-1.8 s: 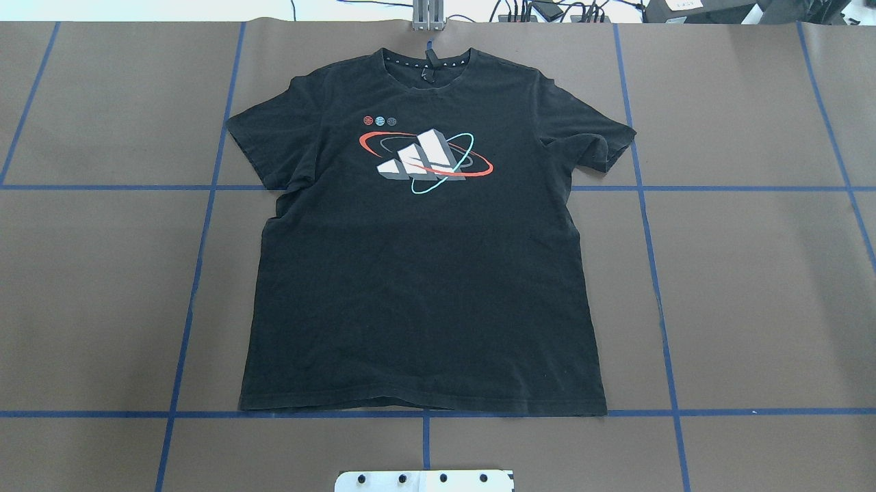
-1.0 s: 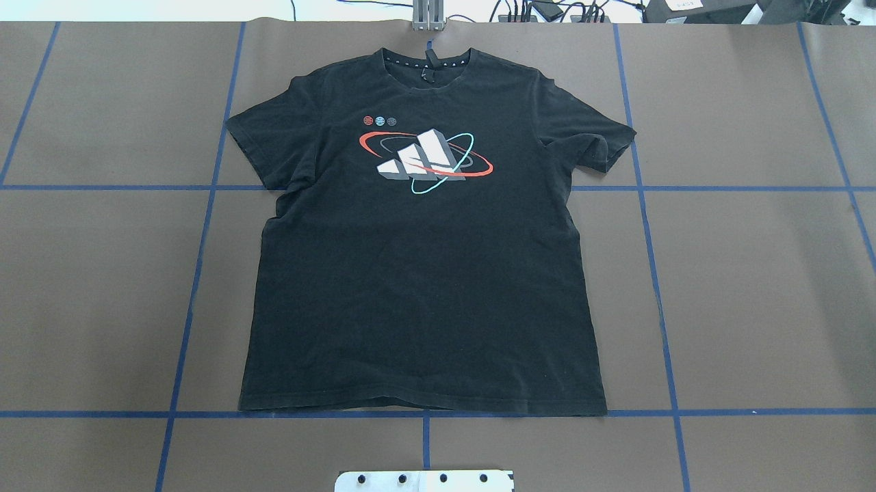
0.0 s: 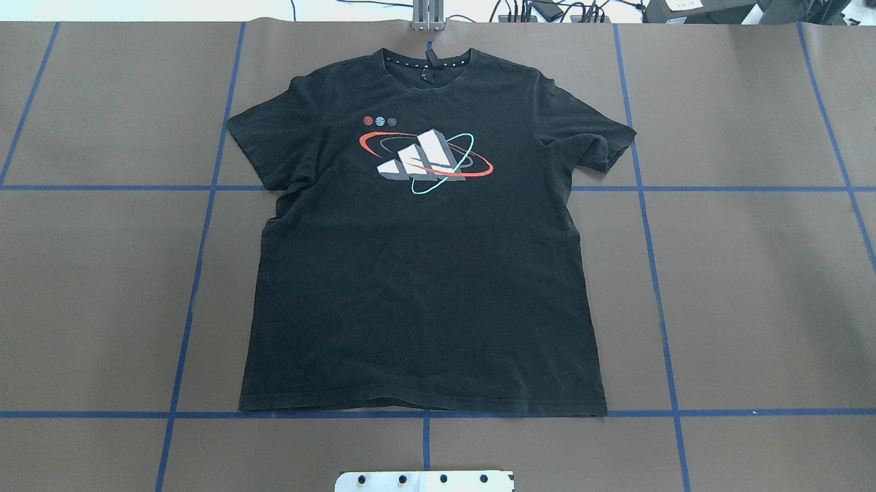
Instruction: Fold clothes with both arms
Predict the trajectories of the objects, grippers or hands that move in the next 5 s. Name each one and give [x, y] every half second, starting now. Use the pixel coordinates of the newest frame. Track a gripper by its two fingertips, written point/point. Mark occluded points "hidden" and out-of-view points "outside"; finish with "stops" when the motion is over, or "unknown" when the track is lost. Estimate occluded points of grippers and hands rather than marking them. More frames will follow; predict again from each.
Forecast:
robot's left gripper: outside [25, 68]/[76, 71] [57, 63]/[99, 69] [89, 70]/[130, 71] [101, 67]/[142, 65] [109, 68]/[150, 66] stops
robot's right gripper: outside [803, 119]/[849, 112] [770, 113]/[815, 106] [719, 113]/[759, 105] [655, 127]/[694, 122] [620, 136]/[654, 130] [608, 140]/[641, 132] [611, 141]/[641, 133] [615, 139]/[631, 135] [620, 129]/[620, 129] [610, 111]/[610, 111]

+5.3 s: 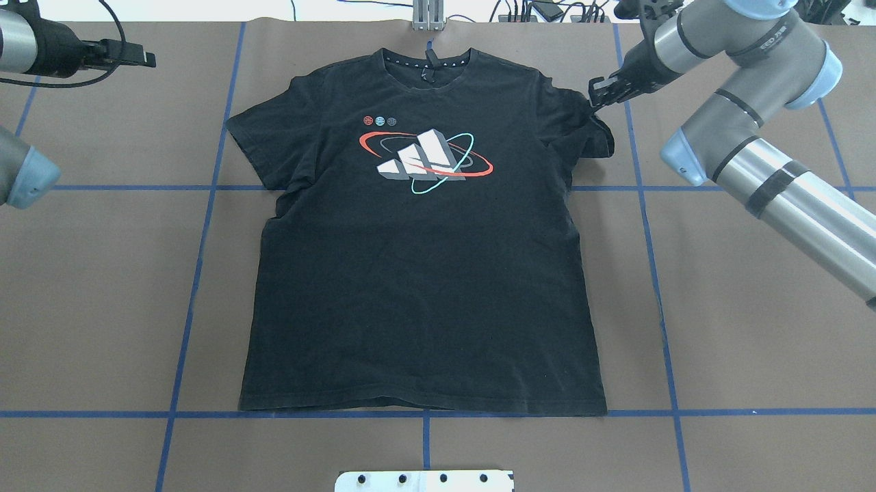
robot's left gripper: [111, 64]/[153, 61] [109, 65]/[151, 63] [108, 65]/[150, 63] [109, 64]/[151, 62] [111, 63]/[153, 61] [139, 65]/[180, 59] [204, 92]/[242, 83] [211, 104]/[249, 95] [223, 118]/[257, 111] stops
robot's right gripper: [585, 112]/[586, 112] [516, 127]/[516, 127] [482, 98]/[483, 98] [479, 91]/[479, 91] [475, 81]/[508, 82] [495, 63]/[537, 68] [518, 64]/[560, 74] stops

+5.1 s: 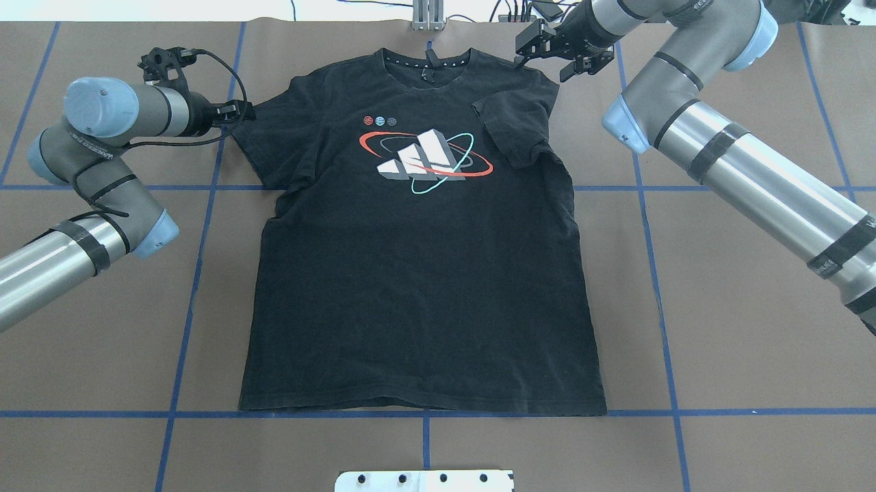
robot's left gripper: [222, 122]/[254, 116] [224, 121]/[253, 116] [224, 122]/[253, 116] [224, 122]/[253, 116] [224, 122]/[253, 116] [228, 121]/[251, 117] [241, 119]/[241, 119] [255, 110]/[255, 110] [294, 107]/[294, 107] [351, 107]/[352, 107] [383, 108]/[383, 108]

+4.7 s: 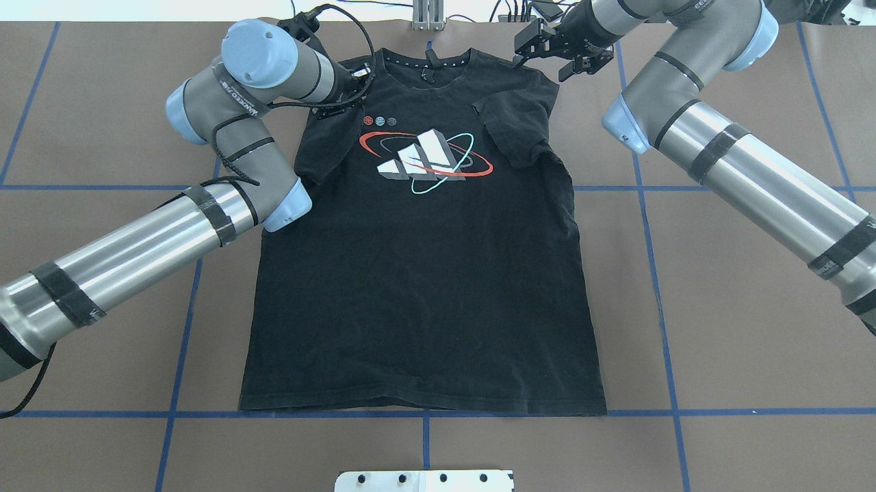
robot's left gripper: [364, 103]/[365, 103] [391, 111]/[391, 111] [397, 108]/[397, 108] [398, 104]/[410, 93] [369, 124]/[403, 92] [285, 166]/[324, 139] [225, 192]/[269, 171] [219, 194]/[263, 173] stops
robot's right gripper: [515, 67]/[557, 78] [519, 69]/[561, 80] [522, 72]/[564, 83] [523, 73]/[564, 84] [528, 75]/[570, 90] [565, 145]/[605, 163] [579, 258]/[621, 275] [585, 368]/[631, 376] [581, 403]/[627, 407] [579, 413]/[612, 416] [582, 414]/[615, 417]

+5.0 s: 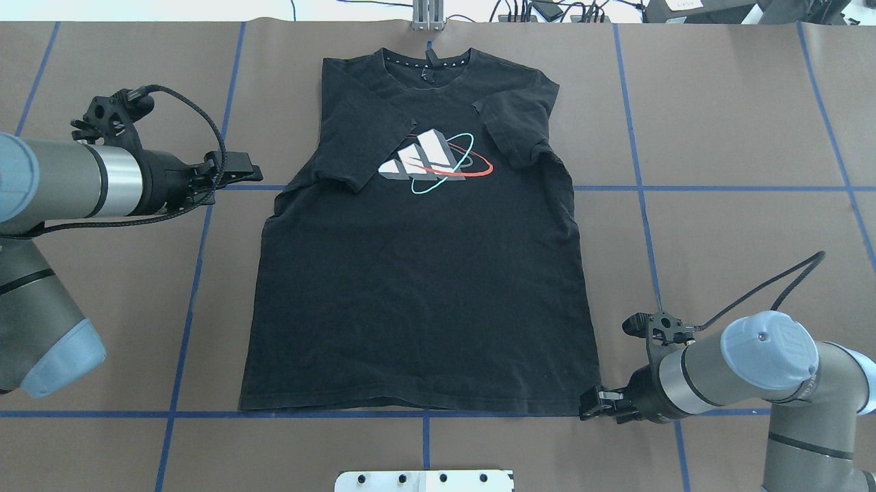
robot's left gripper: [215, 196]/[259, 174] [215, 195]/[259, 173] [215, 195]/[259, 173] [215, 195]/[259, 173] [215, 195]/[259, 173] [215, 195]/[259, 173] [216, 195]/[260, 173] [211, 215]/[255, 194] [231, 313]/[277, 293] [238, 377]/[284, 355] [227, 395]/[271, 373]
robot's right gripper: [582, 414]/[615, 417] [583, 413]/[614, 416] [587, 412]/[610, 414] [588, 411]/[611, 413] [589, 410]/[612, 413] [595, 411]/[598, 412] [593, 401]/[594, 401] [594, 388]/[595, 388] [595, 379]/[596, 379] stops

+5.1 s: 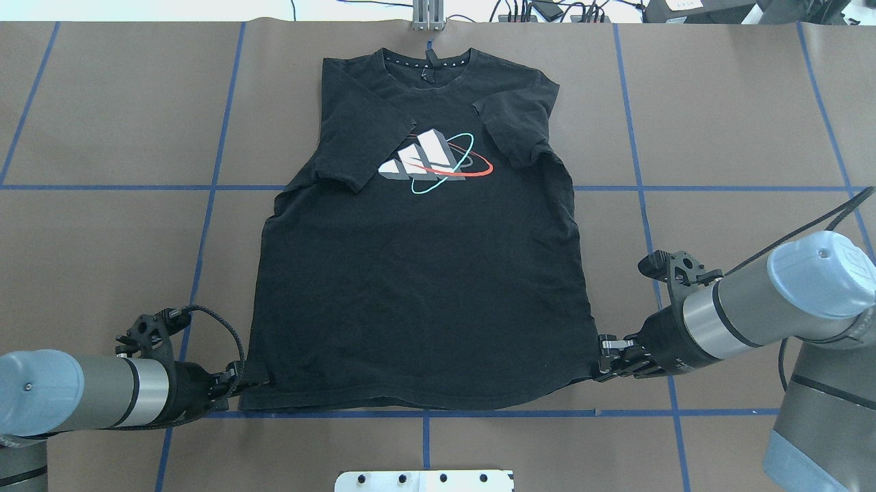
black printed T-shirt: [424, 242] [424, 242] [424, 242] [424, 242] [424, 242] [424, 242] [424, 242] [424, 242] [427, 248] [437, 271] [453, 313]
robot's left gripper: [229, 400]/[273, 379] [237, 412]/[281, 391] [235, 411]/[279, 391] [235, 414]/[279, 394] [240, 416]/[279, 398] [242, 416]/[281, 399] [253, 414]/[282, 401] [263, 409]/[273, 405] [268, 406]/[268, 405] [249, 417]/[250, 417] [238, 462]/[239, 462]
robot's right gripper: [594, 374]/[595, 375] [598, 373]/[599, 373] [600, 371]/[601, 371] [601, 371]/[601, 371] [602, 370]/[602, 370] [602, 369]/[603, 369] [603, 368]/[604, 368] [604, 368]/[605, 368] [606, 369]/[607, 369] [633, 406]/[634, 407] [690, 479]/[691, 480]

